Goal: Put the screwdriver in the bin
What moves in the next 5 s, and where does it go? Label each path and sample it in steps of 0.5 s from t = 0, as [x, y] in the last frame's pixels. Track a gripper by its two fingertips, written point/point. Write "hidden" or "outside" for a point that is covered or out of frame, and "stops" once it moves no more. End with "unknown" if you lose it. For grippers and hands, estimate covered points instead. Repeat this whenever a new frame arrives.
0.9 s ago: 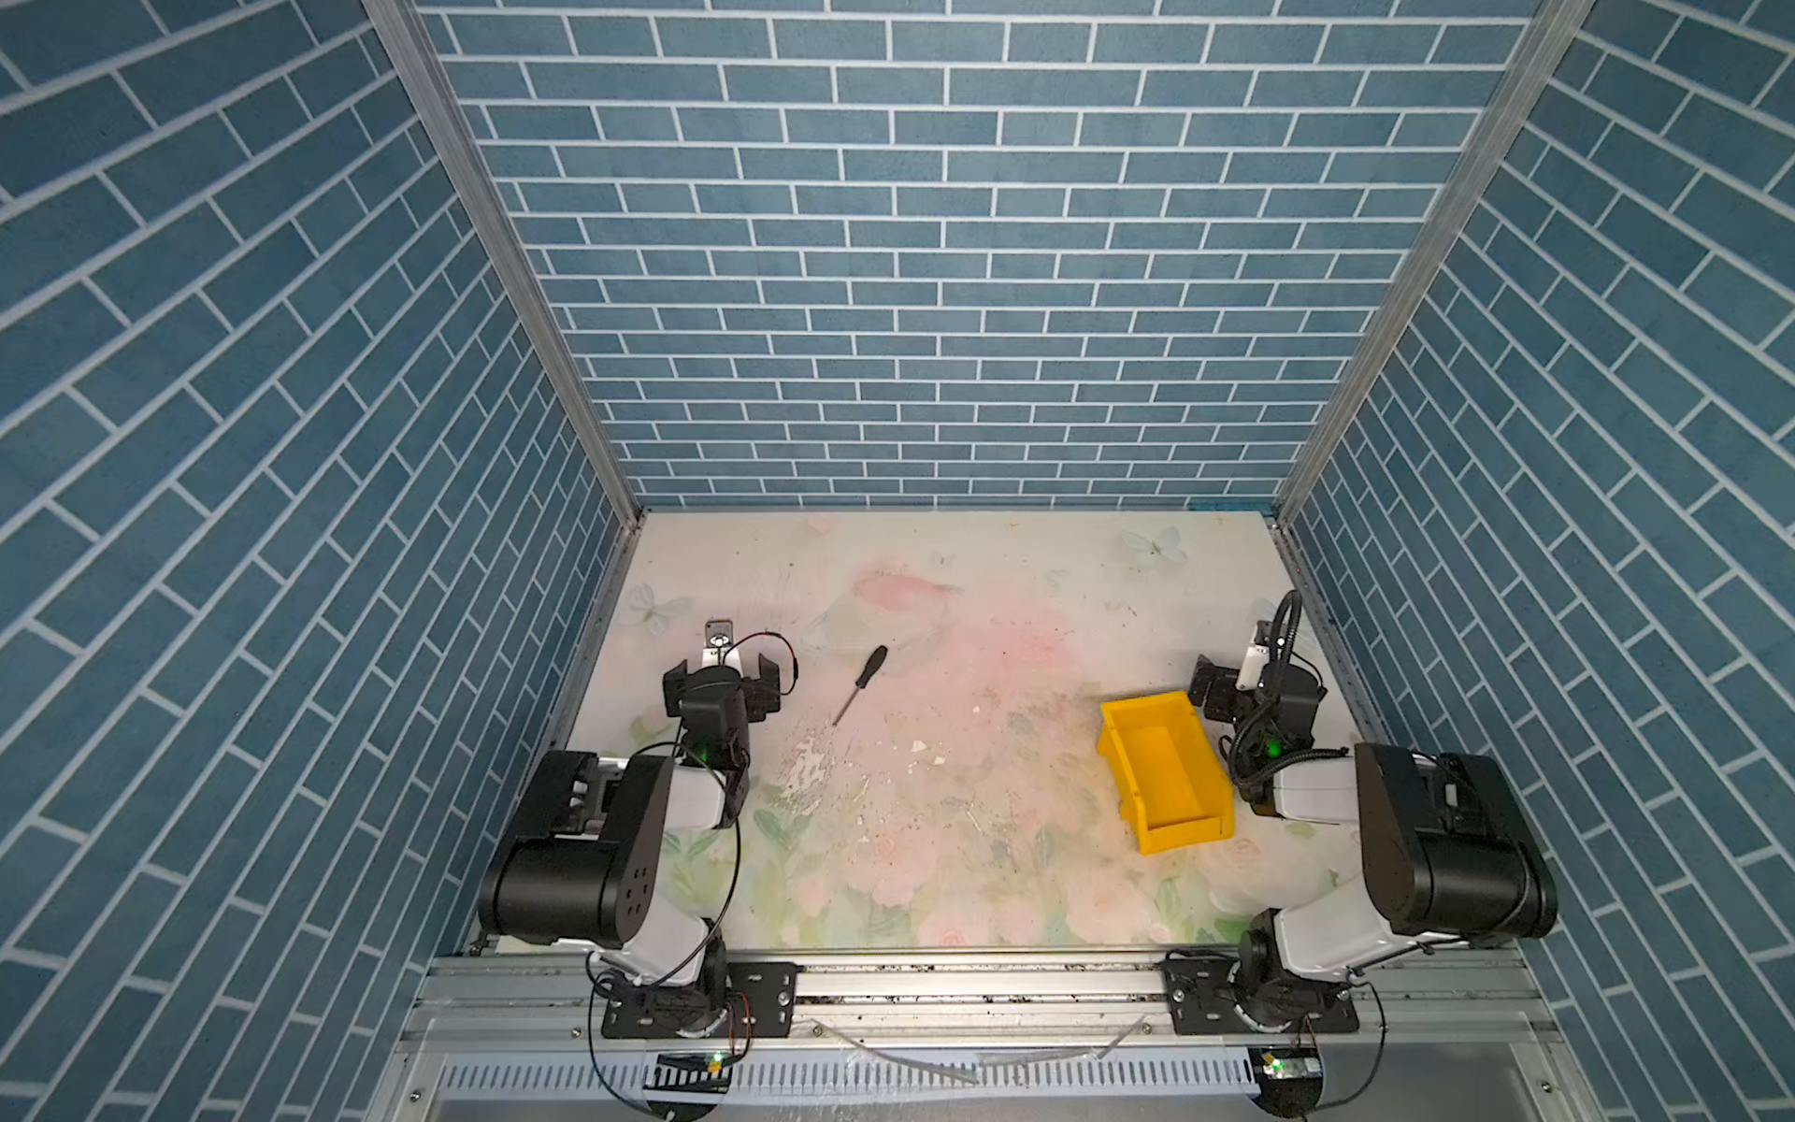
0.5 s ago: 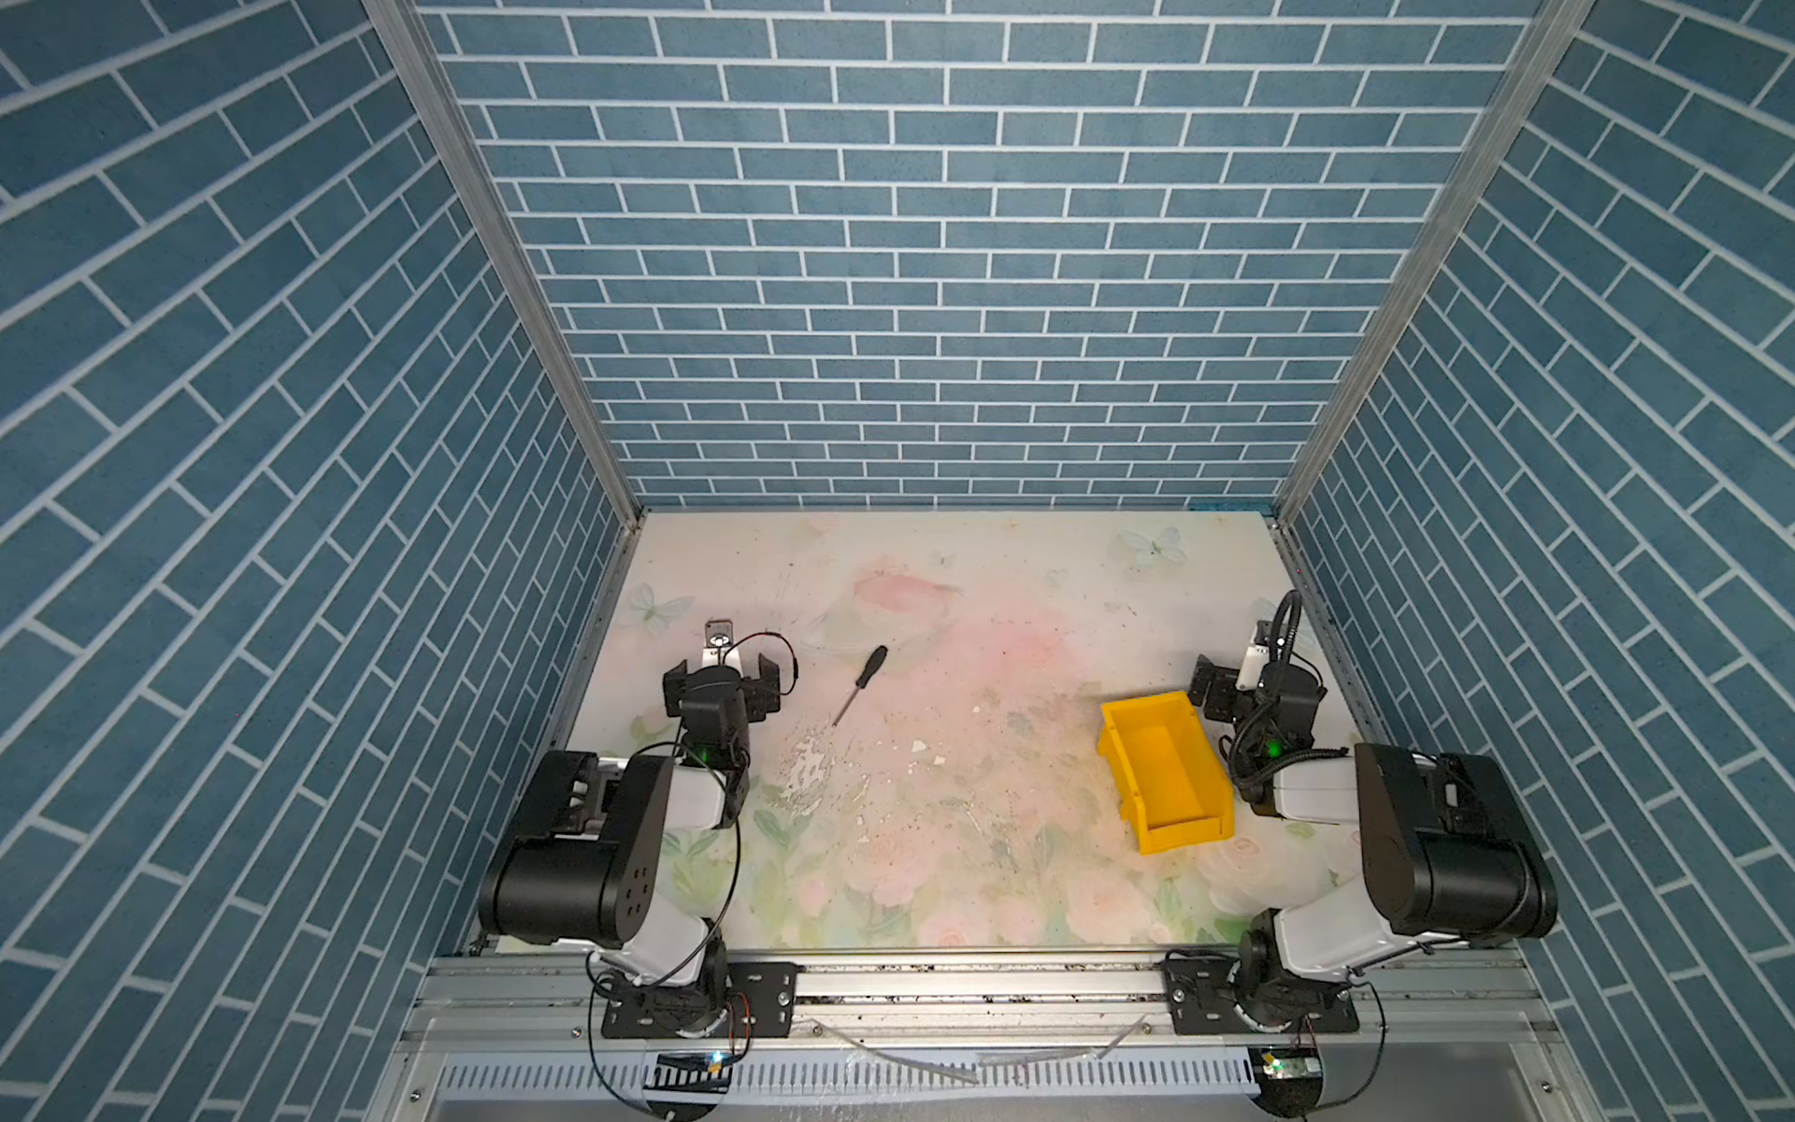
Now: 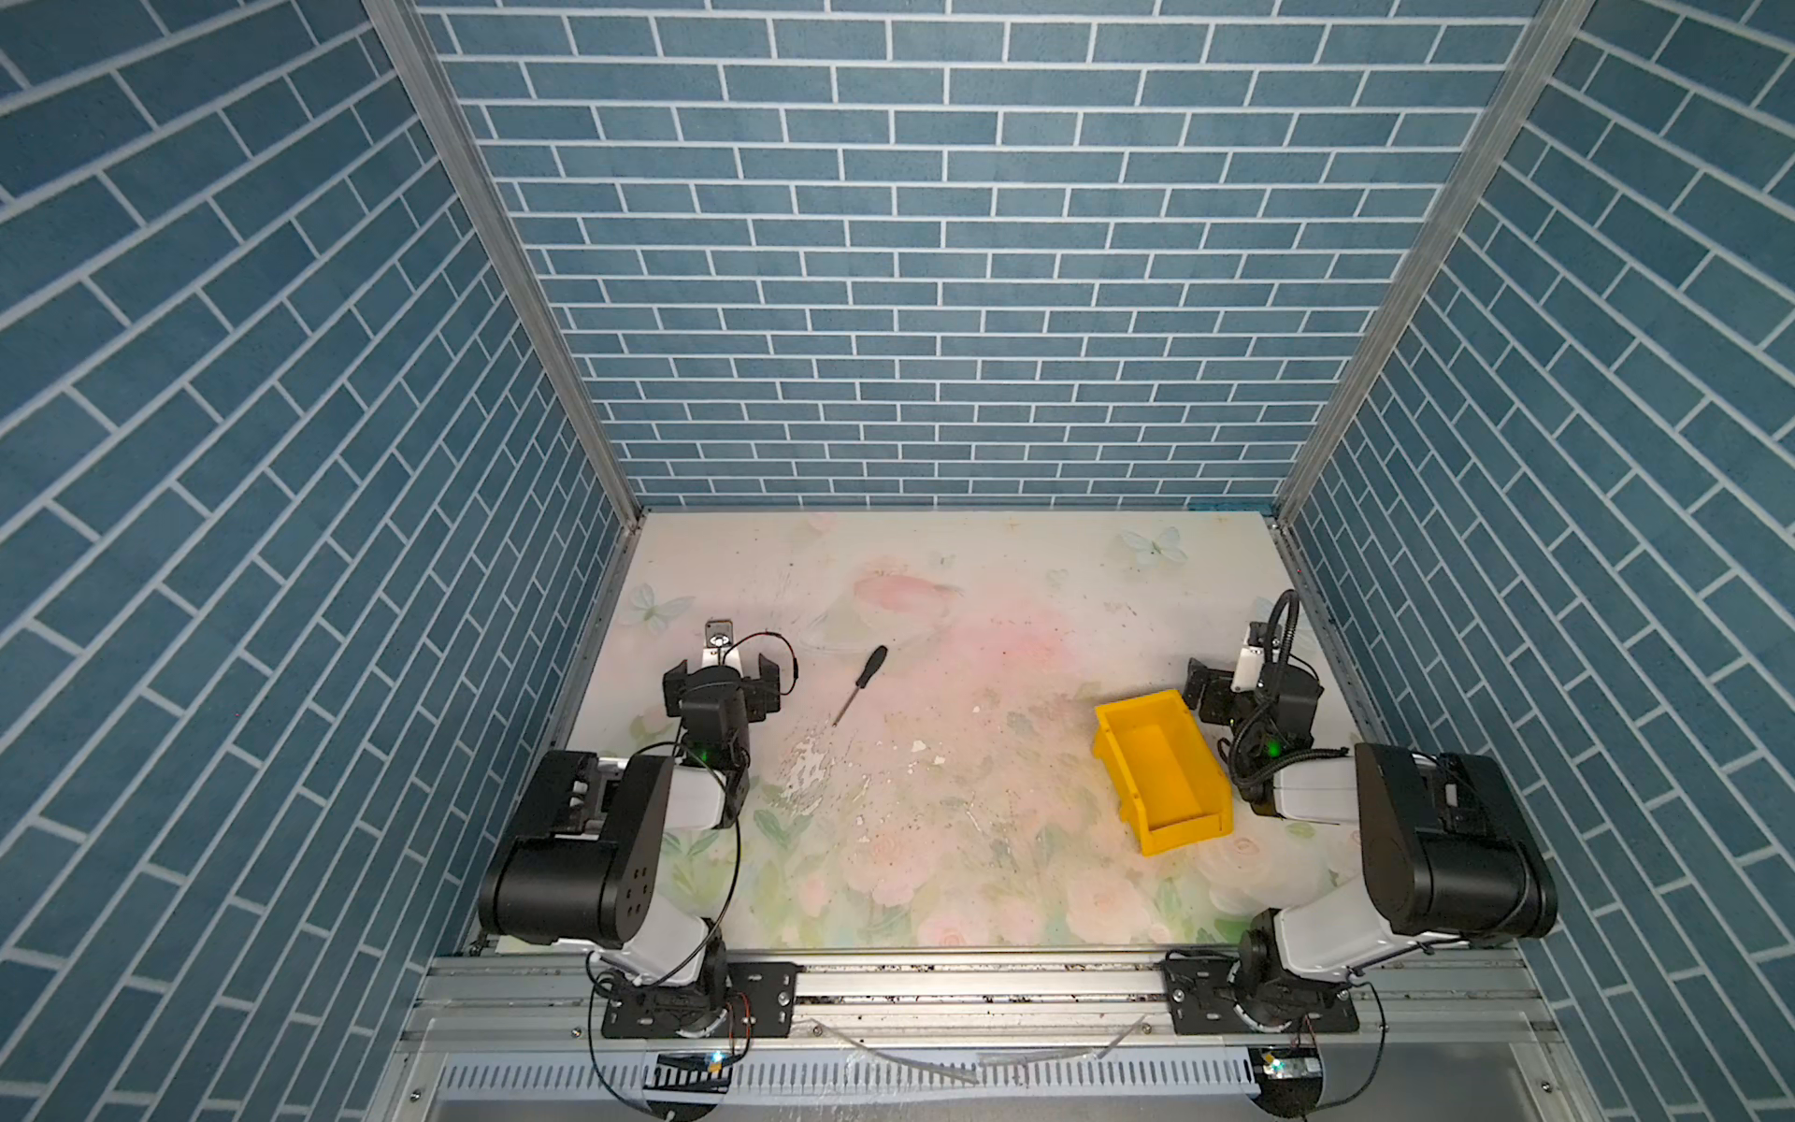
black-handled screwdriver: [861, 682] [861, 682] [861, 682] [861, 682] [861, 682] [861, 682] [864, 687] [906, 653] [962, 623] stops
left gripper: [682, 662]/[768, 659] [682, 640]/[771, 637] [765, 592]/[839, 589] [833, 629]/[890, 638] [850, 651]/[895, 662] [861, 656]/[889, 662] [867, 659]/[884, 662] [904, 620]/[918, 620] [959, 592]/[965, 584] stops
right gripper: [1195, 662]/[1279, 668] [1206, 642]/[1293, 648] [1179, 617]/[1256, 622] [1064, 664]/[1116, 658] [1004, 707]/[1049, 701] [999, 710]/[1046, 701] [1001, 701]/[1046, 696] [974, 667]/[1021, 641] [959, 665]/[990, 645] [968, 662]/[982, 654] [972, 669]/[984, 663]

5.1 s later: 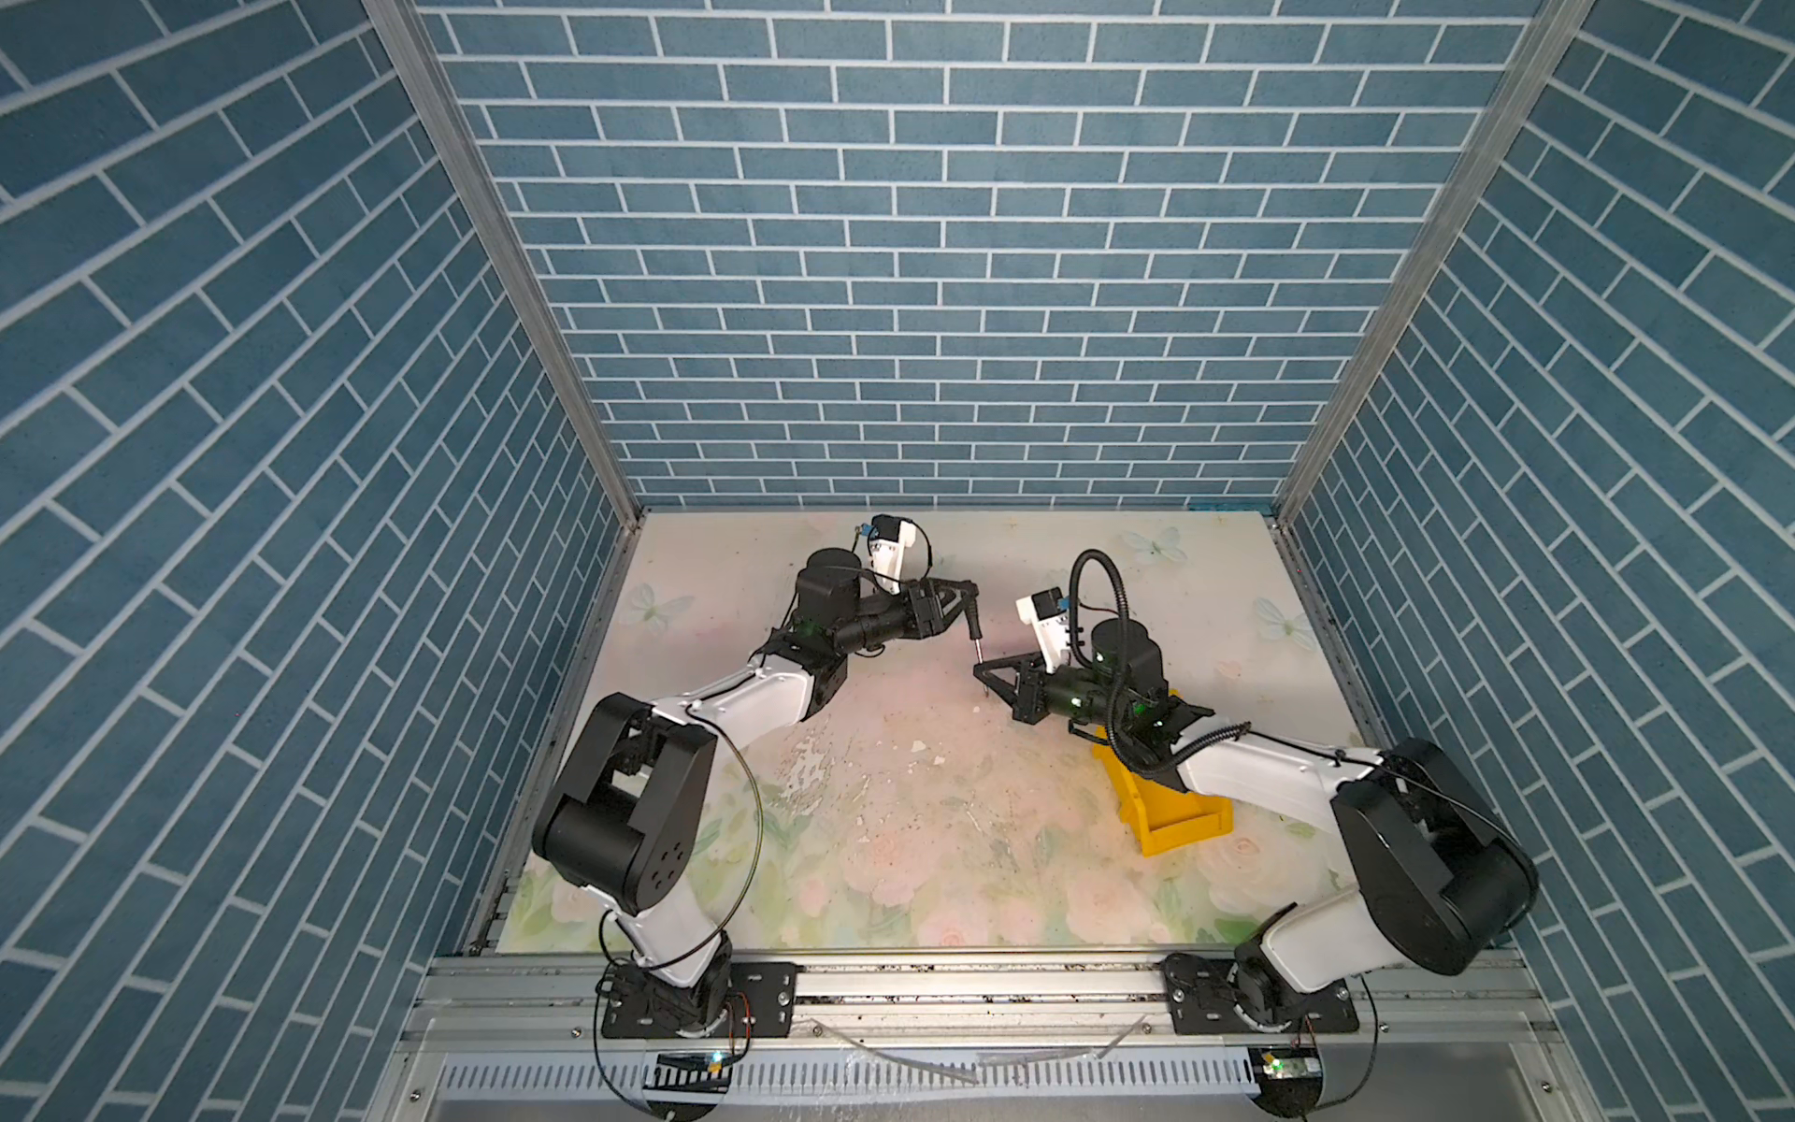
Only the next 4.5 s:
black-handled screwdriver: [976, 628] [1045, 654] [1149, 707] [1172, 747] [1160, 758] [1147, 767] [1136, 769] stops
left gripper: [968, 597]/[973, 586] [967, 634]/[989, 610] [999, 705]/[1038, 678] [1038, 758]/[1077, 742] [1035, 771]/[1074, 757] [1016, 756]/[1056, 737] [957, 724]/[999, 697] [832, 684]/[880, 656] [711, 649]/[798, 655] [687, 670]/[774, 668]
right gripper: [973, 670]/[984, 665] [1048, 699]/[1059, 692] [1143, 754]/[1154, 752] [1163, 789]/[1174, 789] [1150, 800]/[1162, 799] [1144, 777]/[1171, 771] [1143, 721]/[1190, 713] [1162, 649]/[1229, 652] [1202, 654]/[1286, 660] [1192, 659]/[1276, 665]

